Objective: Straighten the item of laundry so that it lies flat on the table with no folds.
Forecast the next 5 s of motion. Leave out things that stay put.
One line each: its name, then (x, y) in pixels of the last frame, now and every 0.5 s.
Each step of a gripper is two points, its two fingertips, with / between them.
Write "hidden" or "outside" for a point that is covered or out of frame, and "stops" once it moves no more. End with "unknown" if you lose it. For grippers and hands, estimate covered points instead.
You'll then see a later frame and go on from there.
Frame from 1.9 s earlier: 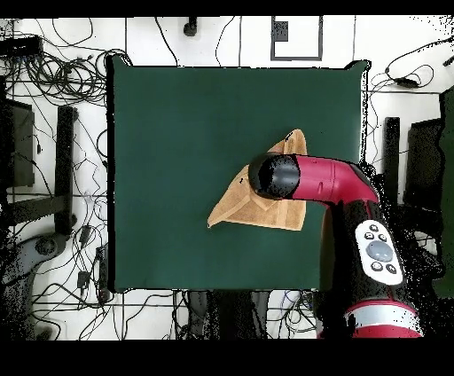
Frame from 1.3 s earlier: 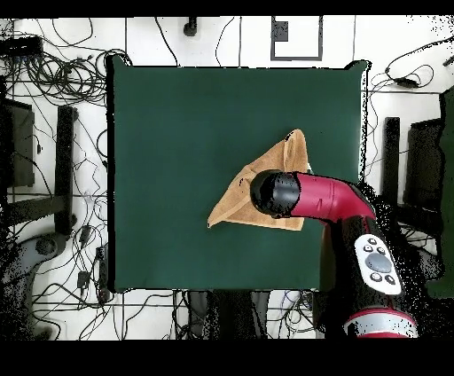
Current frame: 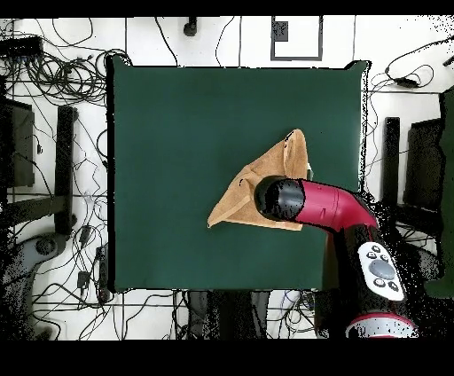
gripper: (270, 193)/(283, 187) (270, 190)/(283, 184) (271, 191)/(285, 187) (270, 192)/(283, 190) (266, 195)/(279, 193) (263, 198)/(276, 196) (262, 199)/(275, 197) (262, 199)/(275, 197) (265, 199)/(272, 198) (268, 199)/(268, 199) (267, 200)/(267, 200)

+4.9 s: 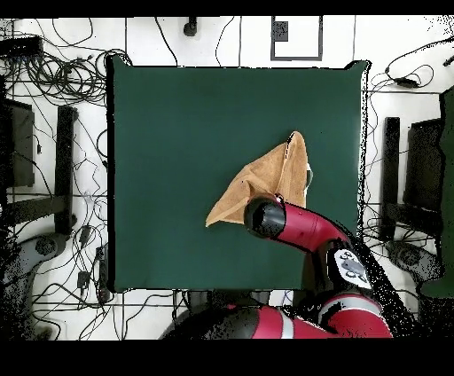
tan towel: (267, 190) (265, 190) (261, 188) (258, 186) (258, 186) stops
gripper: (267, 200)/(267, 200) (264, 201)/(264, 201) (256, 198)/(256, 198) (246, 189)/(246, 189) (246, 188)/(246, 188) (246, 188)/(246, 188) (246, 187)/(246, 187) (245, 186)/(245, 186) (243, 177)/(243, 177) (237, 165)/(237, 165) (235, 159)/(235, 159)

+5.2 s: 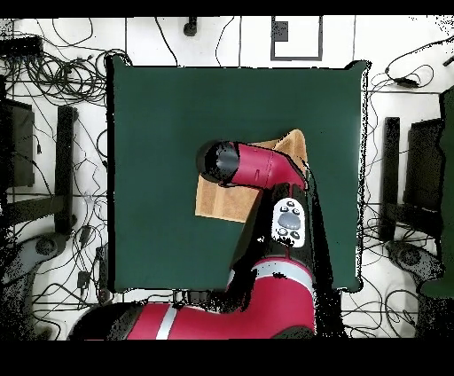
tan towel: (255, 183) (255, 183) (254, 181) (251, 177) (248, 171) (248, 171) (248, 171) (248, 171) (246, 168) stops
gripper: (235, 160)/(235, 160) (233, 161)/(233, 161) (231, 156)/(231, 156) (219, 142)/(219, 142) (215, 137)/(215, 137) (208, 143)/(221, 138) (208, 147)/(221, 142) (208, 147)/(220, 142) (202, 164)/(216, 159) (195, 170)/(211, 165) (199, 169)/(215, 164)

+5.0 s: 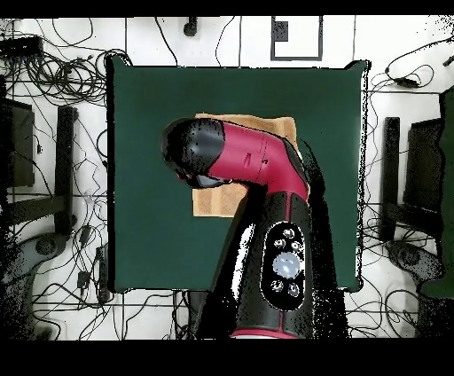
gripper: (199, 168)/(214, 163) (206, 162)/(222, 158) (224, 157)/(239, 153) (227, 152)/(242, 148) (228, 144)/(242, 140) (230, 141)/(244, 137) (243, 141)/(258, 137) (252, 141)/(267, 138) (258, 140)/(273, 137) (259, 137)/(274, 135) (259, 125)/(274, 123)

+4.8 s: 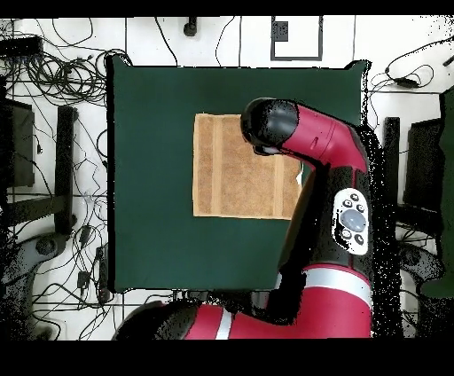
gripper: (259, 130)/(274, 127) (259, 124)/(274, 121) (259, 124)/(274, 121) (259, 121)/(274, 118) (260, 114)/(275, 111) (260, 112)/(276, 108) (260, 112)/(276, 108) (265, 110)/(280, 107) (267, 105)/(283, 102) stops

